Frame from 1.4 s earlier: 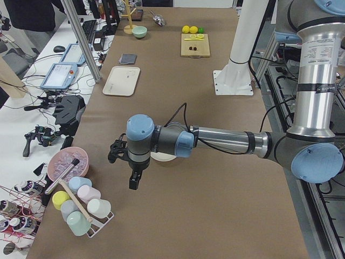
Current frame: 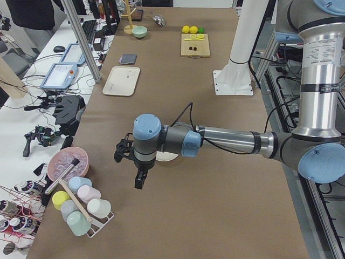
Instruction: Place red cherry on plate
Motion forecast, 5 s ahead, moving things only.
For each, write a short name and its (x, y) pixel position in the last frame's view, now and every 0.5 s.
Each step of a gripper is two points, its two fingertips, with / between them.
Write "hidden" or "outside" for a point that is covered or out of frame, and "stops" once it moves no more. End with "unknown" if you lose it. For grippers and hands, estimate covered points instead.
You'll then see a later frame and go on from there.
round cream plate: (164, 146) (164, 146) (164, 146) (164, 146) (164, 146) (164, 146) (164, 146) (164, 146) (164, 146) (161, 138) (156, 128)
robot's left gripper: (140, 186)/(147, 168) (140, 186)/(146, 167) (139, 186)/(146, 167) (139, 185)/(146, 167) (139, 186)/(146, 167) (140, 186)/(147, 168) (142, 178)/(148, 160) (150, 170)/(155, 154) (159, 166)/(163, 152) (163, 159)/(165, 155) (160, 154)/(161, 154)

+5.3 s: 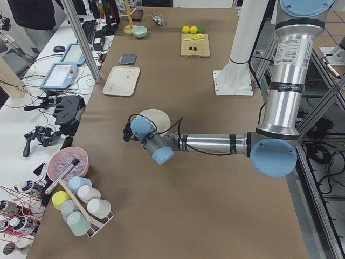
round cream plate: (154, 122) (151, 97) (157, 83) (168, 78) stops
robot's left gripper: (149, 139)/(149, 139) (143, 108)/(143, 107) (162, 88)/(162, 88) (172, 89)/(172, 88) (171, 90)/(170, 87) (156, 95)/(155, 84) (144, 102)/(146, 91) (139, 104)/(142, 93) stops
robot's right gripper: outside outside outside outside (168, 1)/outside (168, 13)/(170, 9) (175, 32)/(177, 28) (186, 45)/(188, 41) (192, 51)/(194, 46) (194, 50)/(195, 47) (195, 48)/(195, 48)

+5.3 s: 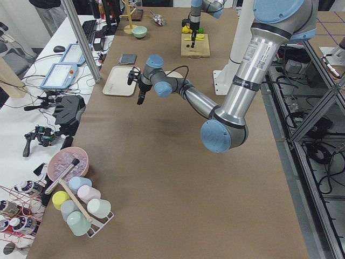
dark red cherry: (188, 46) (180, 55) (172, 63) (166, 72) (166, 76) (167, 80) stops
dark red cherry: (192, 46) (185, 55) (177, 64) (171, 72) (171, 76) (172, 80) stops
robot's left gripper: (138, 104)/(141, 93) (127, 114)/(132, 103) (120, 128)/(126, 117) (118, 132)/(124, 121) (118, 135)/(124, 124) (121, 140)/(126, 129) (122, 150)/(128, 137) (115, 167)/(124, 152) (122, 180)/(131, 163) (128, 186)/(136, 168) (129, 187)/(137, 169)
robot's right gripper: (193, 46)/(193, 46) (182, 50)/(182, 50) (169, 62)/(169, 62) (171, 72)/(171, 72) (172, 78)/(172, 78) (169, 77)/(170, 73) (162, 56)/(163, 50) (159, 30)/(159, 26) (164, 13)/(163, 9) (168, 5)/(168, 1) (168, 4)/outside

